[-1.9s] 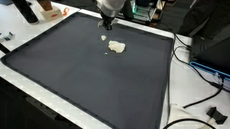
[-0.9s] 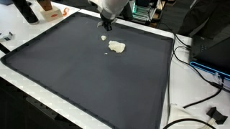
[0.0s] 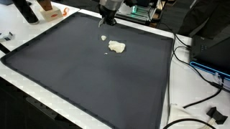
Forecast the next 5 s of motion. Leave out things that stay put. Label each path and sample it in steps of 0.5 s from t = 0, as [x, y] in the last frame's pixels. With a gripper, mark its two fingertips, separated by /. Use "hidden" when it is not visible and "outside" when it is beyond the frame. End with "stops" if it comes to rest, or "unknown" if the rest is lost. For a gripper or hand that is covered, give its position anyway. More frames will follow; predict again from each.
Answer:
white dough scraper: [105, 21] [108, 22] [113, 25] [116, 27] [117, 28] [116, 29] [117, 32] [119, 33] [121, 33] [121, 32] [123, 30]
gripper: [103, 22]/[103, 23] [108, 24]/[108, 24] [113, 27]/[113, 27] [117, 29]/[117, 29] [118, 31]/[118, 30] [117, 32]/[118, 32] [118, 35]/[118, 35] [120, 36]/[121, 35] [122, 35]/[122, 35] [122, 34]/[122, 34] [123, 32]/[124, 32]

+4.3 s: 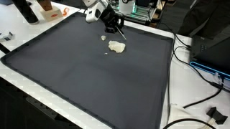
white dough scraper: [121, 33] [122, 31] [124, 29] [126, 26] [128, 23] [128, 24] [127, 26] [123, 35] [123, 41] [124, 43] [124, 44]
gripper: [122, 34]/[122, 34] [123, 33]/[123, 33] [125, 29]/[125, 29] [127, 26]/[128, 26] [127, 26]/[127, 26] [126, 26]/[127, 26] [125, 28]/[126, 28] [122, 39]/[123, 38] [122, 43]/[123, 43] [124, 45]/[124, 45] [123, 46]/[124, 46]

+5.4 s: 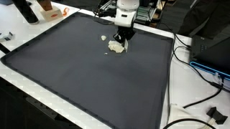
white dough scraper: [124, 44] [123, 43] [120, 41] [120, 41] [120, 44] [120, 45] [118, 43] [116, 41] [116, 41] [117, 43] [119, 45]
large white dough lump: [116, 47] [115, 46] [114, 45] [112, 44] [112, 47] [111, 47] [111, 46] stops
gripper: [123, 46]/[124, 46] [122, 45]/[122, 45] [120, 43]/[120, 43] [119, 43]/[119, 43] [120, 47]/[120, 47] [119, 48]/[120, 47] [118, 46]/[119, 46] [117, 44]/[117, 43] [115, 41]/[115, 41] [116, 43]/[117, 43] [119, 49]/[120, 49]

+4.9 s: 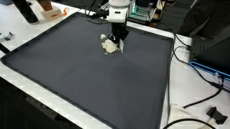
white dough scraper: [118, 45] [122, 45] [125, 46] [128, 45] [127, 35] [123, 26] [117, 23] [112, 25] [108, 28] [108, 30] [108, 32]
gripper: [118, 48]/[119, 47] [122, 54]/[122, 54] [123, 54]/[124, 54] [128, 48]/[128, 48] [126, 37]/[126, 37] [121, 29]/[121, 29] [115, 26]/[116, 26] [110, 27]/[110, 28] [107, 31]/[108, 31] [106, 32]/[107, 33] [107, 34]/[107, 35]

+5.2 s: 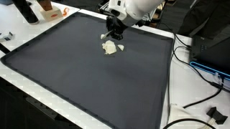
white dough scraper: [108, 34] [108, 36] [109, 37] [108, 37] [109, 38] [112, 41] [117, 40] [123, 37] [126, 37] [125, 36] [123, 36]
gripper: [107, 35]/[107, 36] [107, 38]/[107, 38] [108, 39]/[108, 39] [106, 39]/[107, 39] [107, 40]/[108, 40] [111, 43]/[112, 44] [116, 43]/[117, 43] [123, 41]/[124, 41] [127, 40]/[128, 40] [126, 40]/[126, 40] [123, 39]/[123, 39]

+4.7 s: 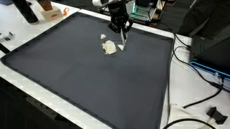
white dough scraper: [124, 36] [121, 35] [119, 35] [118, 34] [117, 33] [117, 31] [118, 28] [116, 24] [115, 22] stops
gripper: [124, 39]/[125, 39] [121, 39]/[122, 38] [119, 38]/[119, 38] [117, 38]/[118, 38] [117, 37]/[117, 37] [117, 35]/[118, 35] [117, 31]/[117, 31] [114, 28]/[115, 28] [114, 25]/[115, 25] [114, 23]/[114, 23] [113, 23]/[114, 23]

